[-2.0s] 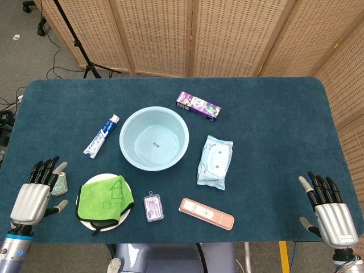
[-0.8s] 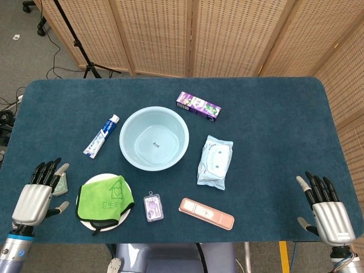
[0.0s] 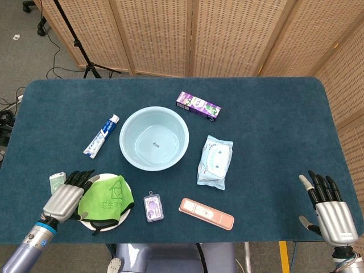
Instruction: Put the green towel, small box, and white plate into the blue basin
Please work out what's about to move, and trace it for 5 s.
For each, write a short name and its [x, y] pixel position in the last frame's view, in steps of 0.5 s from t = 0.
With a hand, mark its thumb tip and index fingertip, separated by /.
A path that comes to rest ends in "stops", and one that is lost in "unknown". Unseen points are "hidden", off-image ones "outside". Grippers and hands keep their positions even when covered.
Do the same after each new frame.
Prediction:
green towel: [105, 202] [105, 202] [105, 202] [106, 201] [107, 197] [107, 179] [119, 158] [130, 141] [141, 137] [155, 142] [158, 143]
left robot hand: [86, 214]/[99, 176] [90, 217]/[106, 182] [97, 218]/[114, 183] [101, 215]/[116, 182] [101, 208]/[111, 187] [97, 191]/[104, 168] [108, 170]/[115, 147] [122, 154]/[127, 131] [136, 149]/[140, 127] [148, 152]/[155, 123] [141, 156]/[148, 125]
right robot hand: [300, 217]/[300, 176] [301, 216]/[302, 175] [303, 216]/[304, 174] [304, 216]/[306, 174] [303, 215]/[306, 174] [302, 216]/[305, 174] [303, 215]/[306, 174] stops

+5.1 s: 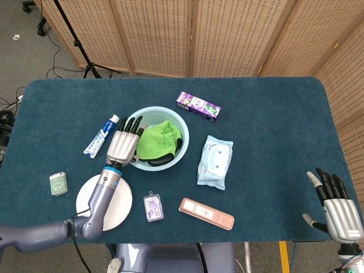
left robot hand: [138, 156]/[146, 126] [110, 149]/[117, 114] [84, 164]/[97, 128] [46, 190]/[69, 155] [24, 198]/[46, 163] [25, 201]/[47, 168] [38, 199]/[59, 168] [48, 197]/[68, 167] [51, 197]/[68, 170] [51, 197]/[65, 175] [52, 188]/[66, 165]

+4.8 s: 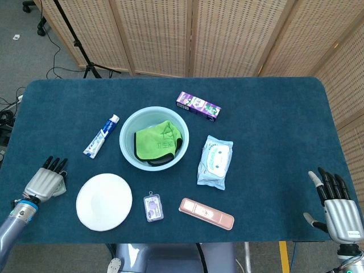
small pale green box: [57, 185] [61, 165] [91, 146] [120, 136] [138, 134] [141, 139] stops
left robot hand: [51, 196]/[66, 173] [54, 177]/[67, 152] [85, 159]/[95, 133] [115, 150]/[123, 123] [134, 147]/[140, 122] [130, 150]/[139, 118] [121, 151]/[130, 118] [98, 172]/[110, 140] [86, 199]/[98, 171] [85, 214]/[94, 194] [83, 224]/[92, 208]
right robot hand: [304, 213]/[309, 172] [304, 214]/[309, 172] [306, 213]/[312, 172] [310, 212]/[317, 170] [312, 210]/[323, 167] [311, 210]/[322, 167] [311, 210]/[321, 168] [308, 212]/[316, 170] stops

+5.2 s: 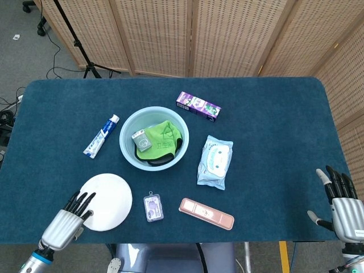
white plate: [104, 202] [104, 202] [104, 202] [104, 202] [104, 201] [105, 197] [105, 187] [109, 167] [122, 148] [135, 138] [144, 136]
left robot hand: [82, 229]/[92, 212] [79, 233]/[89, 217] [78, 230]/[89, 214] [81, 228]/[91, 212] [83, 225]/[92, 211] [81, 221]/[88, 208] [81, 211]/[87, 198] [83, 195]/[88, 181] [99, 176]/[103, 161] [114, 163]/[117, 149] [124, 157]/[126, 143]

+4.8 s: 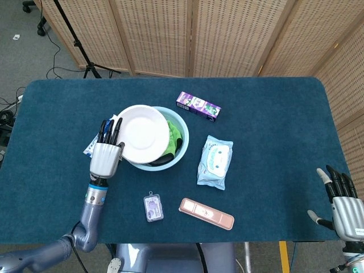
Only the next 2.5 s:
left robot hand: [122, 158]/[123, 143] [129, 156]/[131, 143] [125, 154]/[126, 136] [124, 158]/[126, 125] [89, 181]/[87, 144] [71, 202]/[71, 164]

